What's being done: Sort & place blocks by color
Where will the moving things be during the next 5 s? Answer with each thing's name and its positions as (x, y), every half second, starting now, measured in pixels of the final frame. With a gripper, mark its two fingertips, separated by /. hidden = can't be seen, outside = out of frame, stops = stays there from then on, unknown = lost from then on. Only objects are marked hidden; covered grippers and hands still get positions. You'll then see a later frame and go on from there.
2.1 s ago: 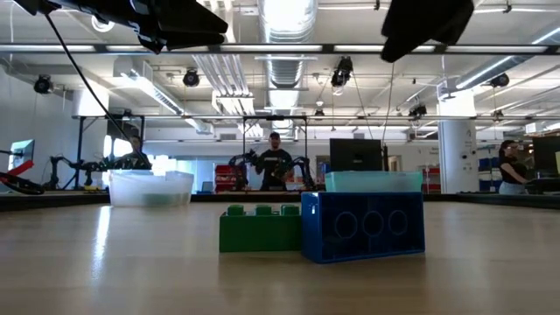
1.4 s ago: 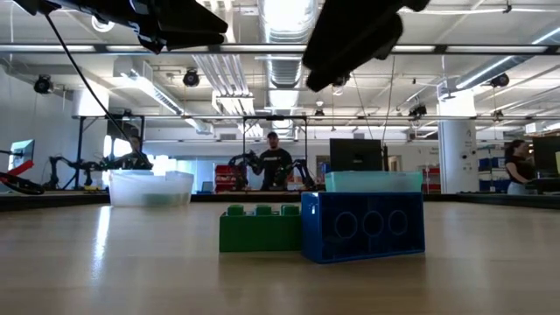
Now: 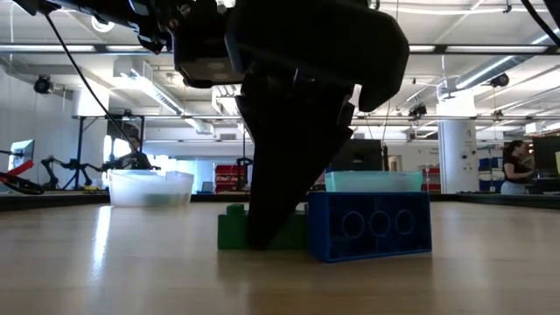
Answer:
green toy brick: (263, 228) (263, 173) (267, 82) (272, 1) (260, 3) hidden hidden hidden (190, 125) (164, 174) (158, 198)
robot's left gripper: (220, 39)/(224, 30) (220, 39)/(224, 30) (220, 39)/(224, 29) (226, 17)/(220, 1) outside outside outside (252, 65)/(259, 63) (174, 142)/(182, 146) (144, 176)/(156, 180) (152, 165)/(165, 170)
robot's right gripper: (261, 236)/(263, 230) (245, 163)/(246, 160) (256, 89)/(258, 90) outside outside outside outside outside outside outside/(299, 4) outside/(300, 8)

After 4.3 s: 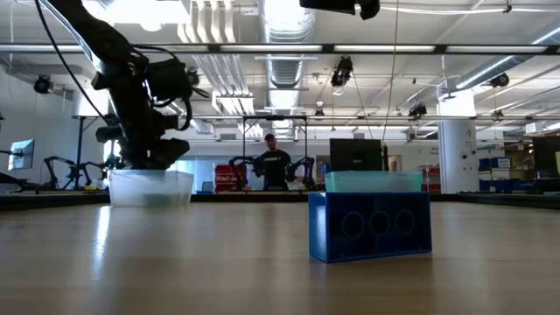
green toy brick: (167, 157) (158, 198) stops
blue toy brick: (370, 226) (370, 226) (370, 226) (370, 226) (370, 226) (370, 223) (389, 194) (455, 114) hidden hidden hidden
robot's left gripper: (149, 174)/(157, 177) (144, 174)/(158, 179) (170, 140)/(182, 141) (205, 93)/(212, 87) (209, 85)/(216, 78) (209, 85)/(216, 78) (209, 86)/(216, 78) (209, 85)/(215, 77) (209, 84)/(215, 75) (209, 83)/(215, 75) (189, 59)/(175, 48)
robot's right gripper: outside/(299, 4) outside/(299, 5) (292, 24)/(305, 36) (319, 0)/(310, 31) (362, 82)/(334, 107) (423, 224)/(375, 210) (409, 201)/(393, 199) (504, 100)/(493, 101) outside outside outside/(403, 10)

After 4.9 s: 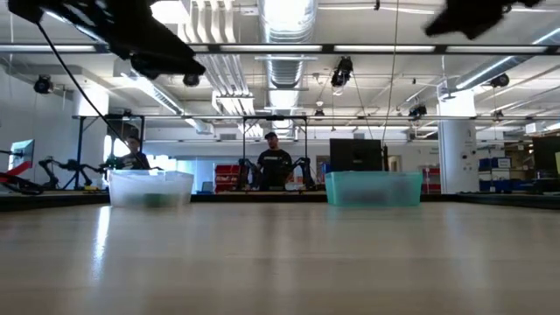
robot's left gripper: (203, 71)/(197, 58) (143, 46)/(132, 42) (142, 66)/(142, 66) (134, 87)/(134, 87) (134, 85)/(134, 85) stops
robot's right gripper: (454, 26)/(443, 37) (352, 72)/(350, 74) (360, 57)/(359, 57) (390, 55)/(389, 56) (419, 70)/(418, 70) (432, 65)/(431, 66) (438, 78)/(437, 79) stops

